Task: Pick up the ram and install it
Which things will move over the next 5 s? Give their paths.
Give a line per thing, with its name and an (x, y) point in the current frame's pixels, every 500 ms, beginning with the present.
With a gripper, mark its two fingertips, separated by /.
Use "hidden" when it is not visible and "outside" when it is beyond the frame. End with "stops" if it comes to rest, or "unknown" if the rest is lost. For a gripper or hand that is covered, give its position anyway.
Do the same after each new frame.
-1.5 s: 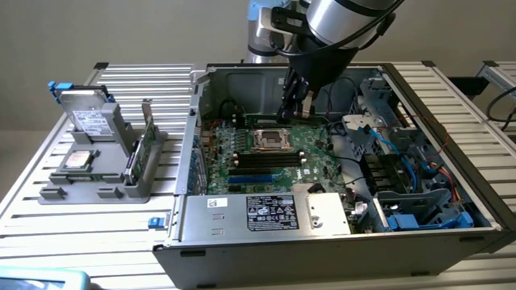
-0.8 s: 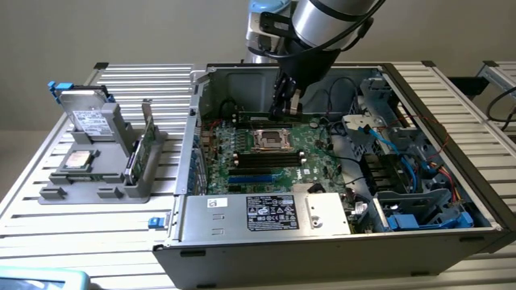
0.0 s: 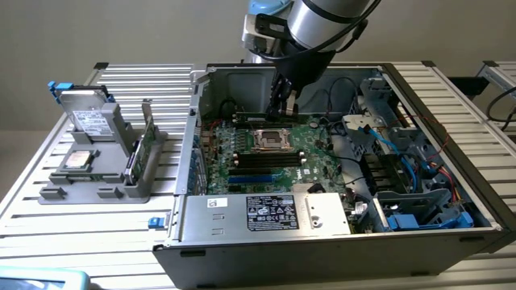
RAM stick: (271, 118) (271, 120) (271, 121) (272, 122) (272, 124) (272, 127) (272, 130) (272, 133) (273, 136) stops
gripper: (271, 117)/(271, 119) (271, 117)/(271, 119) (271, 117)/(271, 119) (271, 119)/(270, 121) (270, 122)/(270, 124) (270, 126)/(270, 128) (271, 129)/(271, 131) (270, 133)/(270, 135) (271, 136)/(271, 138) (272, 137)/(273, 139) (273, 139)/(273, 141)

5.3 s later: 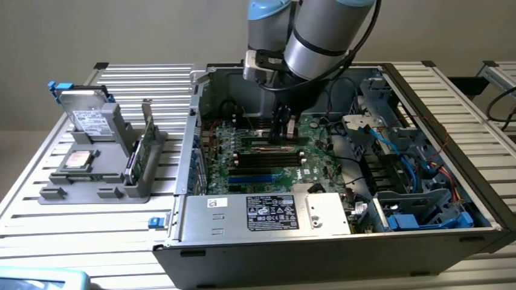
RAM stick: (274, 141) (274, 144) (274, 146) (274, 147) (273, 148) (273, 149) (272, 149) stops
gripper: (273, 140)/(273, 142) (273, 143)/(273, 145) (272, 145)/(272, 147) (272, 146)/(272, 148) (272, 148)/(272, 150) (274, 148)/(274, 149) (271, 148)/(271, 150) stops

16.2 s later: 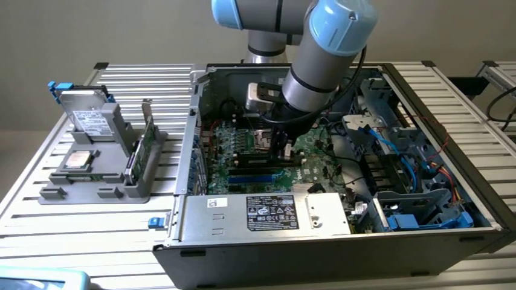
gripper: (271, 159)/(271, 162) (271, 154)/(271, 164) (271, 148)/(271, 164) (271, 143)/(271, 159) (276, 141)/(276, 157) (281, 140)/(282, 156) (282, 143)/(283, 158) (282, 142)/(283, 157) (282, 138)/(283, 154) (282, 135)/(283, 150) (284, 131)/(284, 147)

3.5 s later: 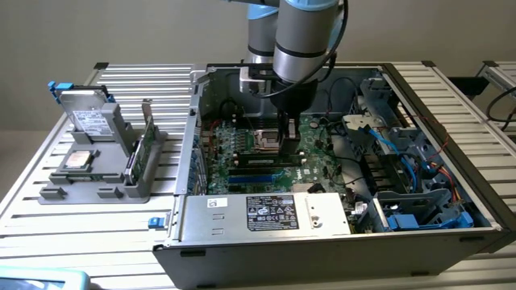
gripper: (282, 142)/(283, 157) (282, 138)/(283, 154) (282, 135)/(283, 150) (284, 131)/(284, 147) (284, 131)/(284, 146) (284, 131)/(284, 146) (284, 131)/(284, 146) (284, 132)/(284, 146) (284, 136)/(284, 142) stops

